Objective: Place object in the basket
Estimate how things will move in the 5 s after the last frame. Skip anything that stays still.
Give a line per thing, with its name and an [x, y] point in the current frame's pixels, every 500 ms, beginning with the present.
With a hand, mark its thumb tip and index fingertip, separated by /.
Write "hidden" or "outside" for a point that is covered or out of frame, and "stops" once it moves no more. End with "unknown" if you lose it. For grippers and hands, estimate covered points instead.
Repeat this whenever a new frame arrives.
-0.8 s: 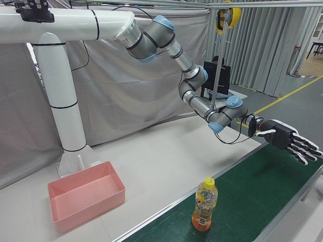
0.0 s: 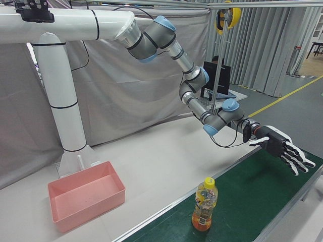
orange drink bottle with yellow cap: [204, 205] [204, 205] [204, 205] [204, 205] [204, 205] [204, 205] [204, 205] [199, 194] [175, 186] [138, 182] [118, 175]
five-fingered robot hand: [250, 145]/[305, 160] [234, 155]/[287, 177] [218, 164]/[269, 194] [205, 173]/[253, 208] [194, 180]/[239, 219] [187, 183]/[226, 219] [180, 185]/[213, 219] [180, 186]/[201, 204] [161, 183]/[171, 192] [125, 178]/[131, 189] [109, 168]/[110, 181]

